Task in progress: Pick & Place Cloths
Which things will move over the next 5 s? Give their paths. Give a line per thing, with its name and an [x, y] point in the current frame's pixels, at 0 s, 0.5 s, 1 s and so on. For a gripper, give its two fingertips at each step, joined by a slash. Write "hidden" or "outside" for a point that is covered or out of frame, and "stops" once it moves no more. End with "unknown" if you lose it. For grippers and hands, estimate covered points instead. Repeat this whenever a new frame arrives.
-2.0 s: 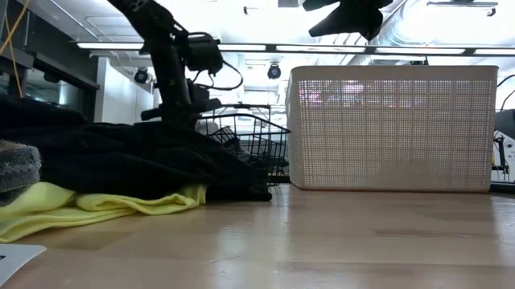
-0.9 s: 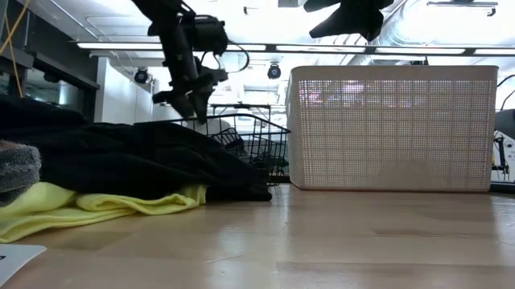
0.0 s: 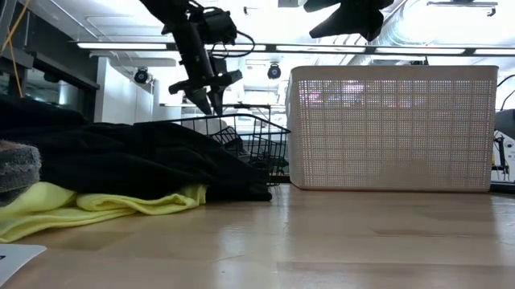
robot's left gripper: [212, 118]/[220, 117] [213, 133]/[220, 133] [214, 129]/[214, 129] [215, 145]/[215, 145] [219, 142]/[222, 141] [211, 113]/[219, 109] [189, 72]/[192, 63] [131, 51]/[129, 38] [57, 76]/[47, 64] [41, 75]/[7, 55] [45, 106]/[12, 102]

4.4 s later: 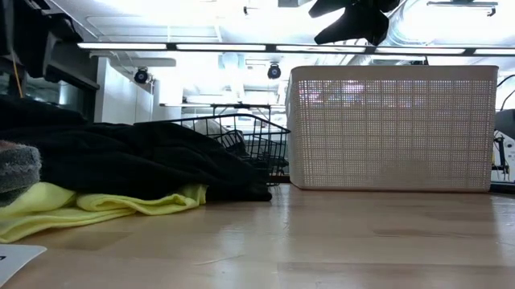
small black garment: [28, 114] [29, 116] [29, 117] [36, 103] [47, 77] [83, 53] [163, 31] [172, 18] [195, 40] [211, 71] [224, 87]
robot's left gripper: [32, 73]/outside [49, 97]/[17, 89] [36, 124]/outside [9, 132]/[5, 132] [71, 40]/[71, 39] outside outside outside outside outside [217, 36]/[217, 36]

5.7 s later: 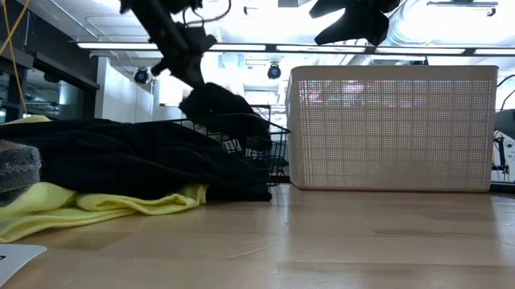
small black garment: [225, 116] [224, 128] [227, 131] [230, 133] [230, 133] [229, 136] stops
robot's left gripper: [204, 92]/[204, 92] [194, 141]/[194, 141] [192, 160]/[193, 160] [191, 128]/[202, 126] [209, 110]/[220, 106] [238, 128]/[239, 128] [223, 162]/[223, 162] [216, 143]/[218, 143] [196, 104]/[205, 99] [164, 60]/[165, 47] [115, 47]/[104, 31]
robot's right gripper: [312, 17]/[318, 41] [310, 22]/[316, 44] [312, 24]/[318, 46] [312, 25]/[319, 47] [312, 25]/[319, 47] [312, 25]/[319, 47] [314, 27]/[320, 49] [315, 28]/[321, 50] [315, 28]/[321, 50] [316, 28]/[322, 50] [322, 20]/[326, 45]

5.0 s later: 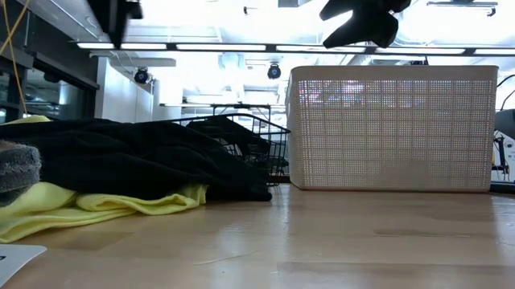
large black garment: [129, 158] [129, 158] [129, 158] [129, 159] [129, 161] [129, 160] [129, 110] [131, 75] [142, 124] [151, 134] [159, 144]
yellow cloth: [93, 191] [93, 191] [93, 191] [93, 191] [93, 191] [93, 191] [134, 171] [148, 150] [146, 174] stops
fuzzy grey sock: [16, 170] [16, 170] [16, 170] [16, 170] [16, 170] [16, 170] [23, 191] [26, 197] stops
black sock: [238, 190] [238, 190] [238, 190] [238, 190] [238, 190] [238, 190] [269, 188] [282, 188] stops
robot's left gripper: [115, 47]/[104, 31] [92, 94]/[65, 88] [124, 121]/[100, 121] [135, 128]/[113, 127] [128, 150]/[106, 153] [119, 152]/[118, 152] [141, 75]/[141, 75] [138, 24]/[138, 23] [141, 38]/[136, 34] [162, 48]/[157, 45] [166, 96]/[169, 84]

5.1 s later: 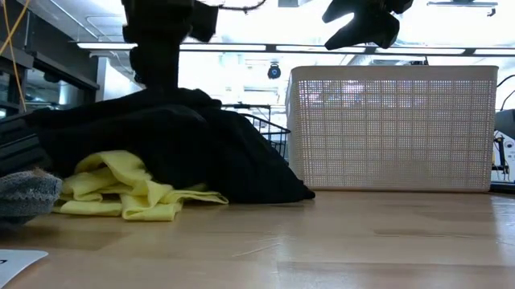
large black garment: [161, 146] [162, 145] [167, 132] [200, 78] [208, 45] [202, 55] [199, 92] [197, 119] [198, 132] [204, 139] [204, 138]
robot's left gripper: [165, 105]/[172, 95] [186, 99]/[189, 92] [196, 75]/[196, 75] [198, 2]/[198, 2] outside outside [201, 50]/[201, 50] [205, 101]/[205, 101] [218, 138]/[218, 138] [221, 159]/[221, 159] [229, 139]/[234, 137]
robot's right gripper: [324, 21]/[328, 46] [325, 22]/[328, 47] [325, 22]/[328, 47] [325, 23]/[328, 47] [325, 23]/[328, 47] [325, 23]/[328, 47] [325, 23]/[328, 47] [325, 23]/[328, 47] [318, 31]/[325, 51] [307, 42]/[317, 59] [306, 43]/[317, 60]

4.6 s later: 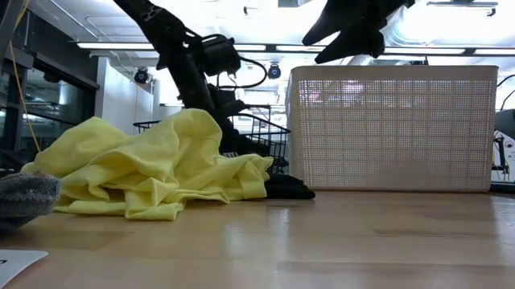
robot's left gripper: [222, 158]/[222, 158] [230, 134]/[237, 132] [216, 101]/[227, 101] [188, 124]/[188, 124] [198, 160]/[198, 160] [203, 151]/[205, 151] [203, 123]/[212, 120] [195, 91]/[204, 86] [162, 82]/[165, 75] [124, 93]/[115, 88] [117, 132]/[98, 131]

